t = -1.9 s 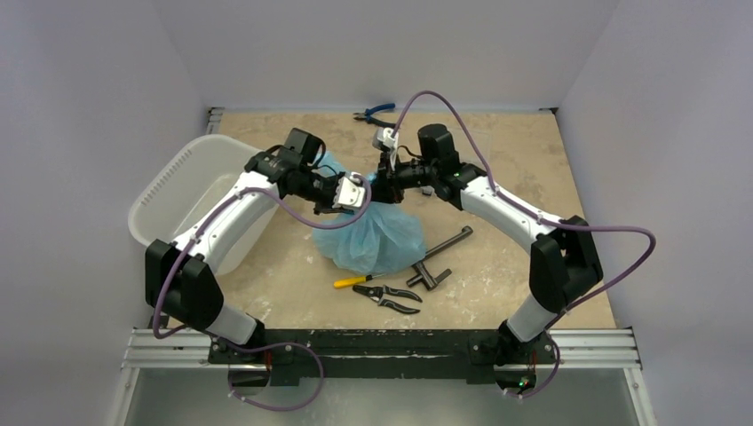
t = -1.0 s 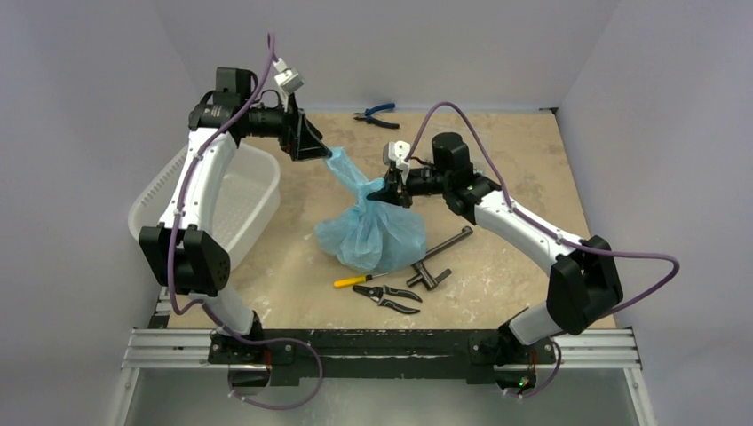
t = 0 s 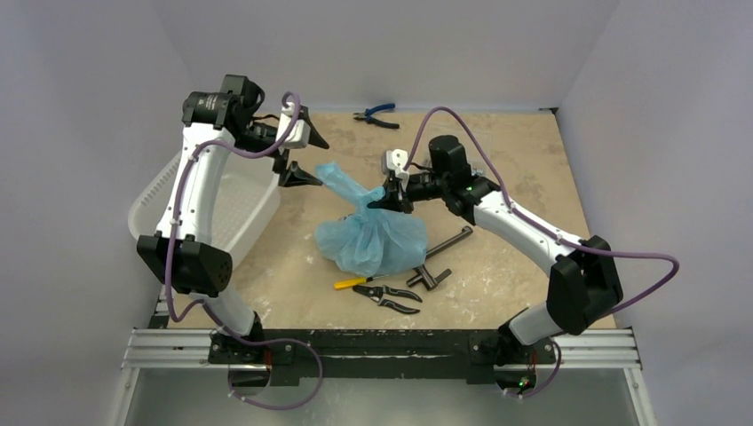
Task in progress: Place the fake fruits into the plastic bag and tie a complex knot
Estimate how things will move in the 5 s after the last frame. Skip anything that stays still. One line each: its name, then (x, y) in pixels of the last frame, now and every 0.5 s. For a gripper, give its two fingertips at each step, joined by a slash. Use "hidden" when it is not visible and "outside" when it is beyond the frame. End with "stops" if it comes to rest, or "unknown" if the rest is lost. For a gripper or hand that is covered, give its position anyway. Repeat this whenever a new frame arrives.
robot's left gripper: (329, 147)/(324, 182) (330, 151)/(324, 182) (331, 171)/(330, 173) (363, 227)/(363, 229) (365, 207)/(366, 207) (372, 198)/(373, 199) (372, 199)/(372, 200) (379, 201)/(380, 201) (389, 186)/(390, 186) (378, 193)/(379, 193) (377, 197)/(378, 197)
robot's right gripper: (368, 204)/(368, 203) (367, 206)/(367, 204) (367, 202)/(367, 200) (366, 186)/(366, 185) (375, 190)/(375, 189) (372, 199)/(389, 181) (405, 157)/(413, 152) (388, 198)/(398, 193) (362, 208)/(372, 200) (389, 199)/(399, 188) (390, 184)/(393, 183)

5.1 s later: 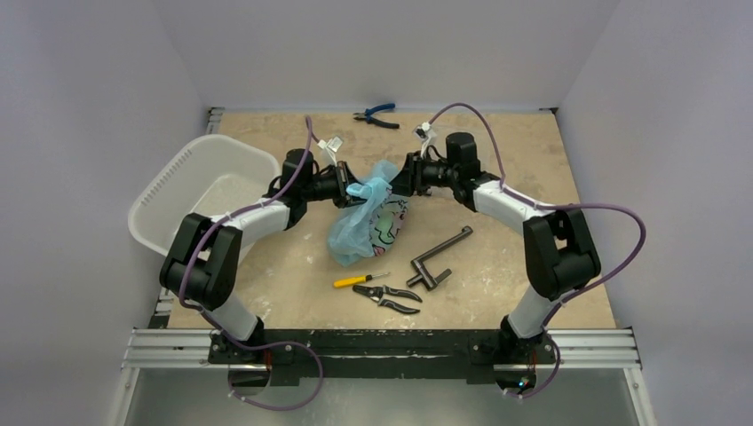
robot's left gripper: (377, 198)/(378, 197) (380, 197)/(380, 197) (376, 196)/(376, 195) (383, 200)/(383, 199) (385, 195)/(385, 195) (384, 200)/(384, 199) (386, 200)/(386, 200) (392, 200)/(392, 200) stops
robot's right gripper: (384, 189)/(388, 188) (369, 209)/(377, 200) (360, 204)/(367, 194) (360, 196)/(367, 184) (361, 191)/(369, 180) (393, 185)/(400, 179) (375, 197)/(382, 193) (359, 196)/(367, 192) (384, 192)/(395, 183) (401, 206)/(406, 203) (384, 198)/(389, 198)

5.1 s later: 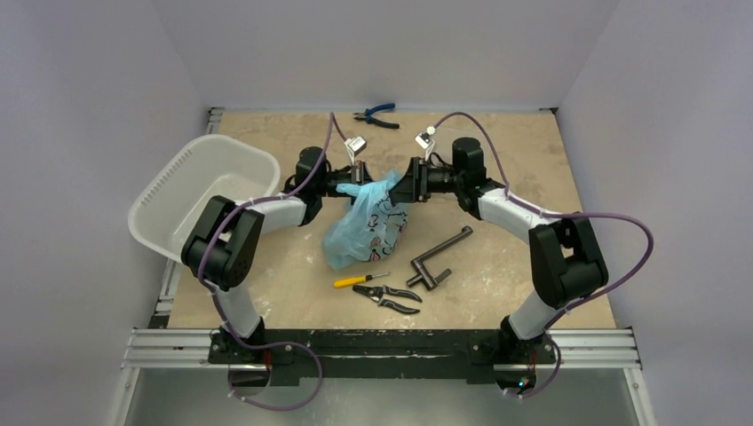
robot's left gripper: (396, 204)/(396, 203) (401, 205)/(401, 204) (401, 205)/(402, 205) (403, 202)/(403, 201) (401, 198)/(402, 197) (401, 198)/(402, 198) (401, 200)/(401, 200) (401, 200)/(401, 200) (400, 200)/(400, 199) (377, 192)/(381, 188) (326, 169)/(335, 196)
robot's right gripper: (382, 198)/(387, 198) (375, 200)/(382, 198) (402, 201)/(409, 196) (398, 210)/(405, 205) (397, 205)/(397, 204) (398, 209)/(399, 207) (403, 204)/(406, 200) (403, 200)/(406, 197) (400, 202)/(400, 201) (404, 209)/(404, 208) (406, 203)/(406, 202)

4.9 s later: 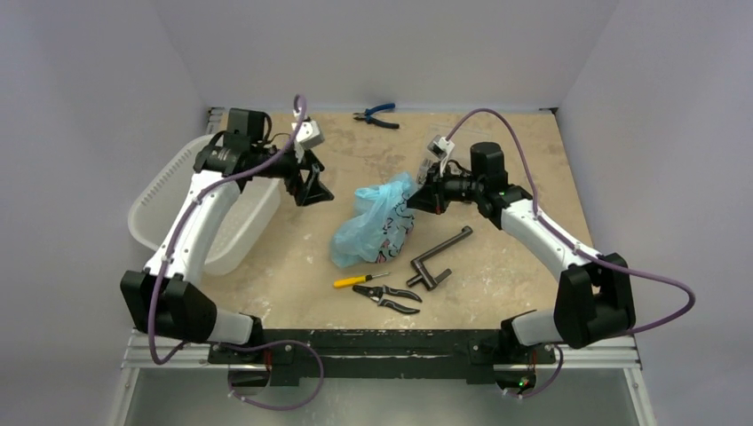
light blue printed plastic bag: (375, 222) (375, 222) (375, 225) (389, 221) (388, 221) (388, 220) (387, 210) (388, 225) (387, 224) (381, 231) (377, 239)
robot's left gripper: (325, 169)/(335, 196) (356, 174)/(357, 207) (368, 194)/(368, 195) (343, 201)/(343, 202) (347, 206)/(347, 208) (348, 206)/(349, 207) (326, 187)/(327, 188) (325, 217)/(326, 217) (325, 217)/(326, 218) (301, 221)/(302, 221) (308, 210)/(329, 234)
robot's right gripper: (406, 203)/(406, 202) (405, 203)/(405, 202) (408, 203)/(409, 202) (432, 209)/(432, 208) (424, 220)/(431, 206) (419, 216)/(420, 215) (440, 190)/(441, 189) (459, 219)/(460, 219) (465, 220)/(465, 219) (509, 221)/(510, 220) (480, 226)/(498, 200)

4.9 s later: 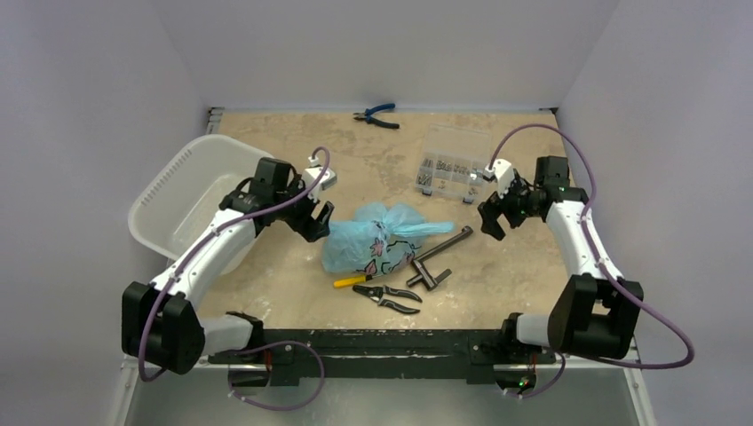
light blue printed plastic bag: (378, 239) (376, 239) (376, 234) (379, 226) (388, 220) (394, 215) (387, 225) (388, 238) (391, 234) (393, 223) (394, 217)
robot's left gripper: (310, 213)/(328, 232) (309, 199)/(317, 235) (319, 217)/(323, 229) (322, 218)/(323, 218) (329, 215)/(329, 216) (334, 217)/(335, 218) (378, 194)/(378, 195) (387, 225)/(387, 225) (383, 194)/(385, 195) (346, 174)/(359, 187) (309, 112)/(337, 130)
robot's right gripper: (482, 229)/(502, 205) (445, 242)/(451, 207) (420, 239)/(424, 223) (439, 213)/(440, 213) (450, 211)/(451, 211) (451, 208)/(452, 208) (400, 201)/(401, 200) (389, 212)/(389, 212) (392, 189)/(403, 182) (426, 182)/(453, 168) (490, 130)/(524, 125)

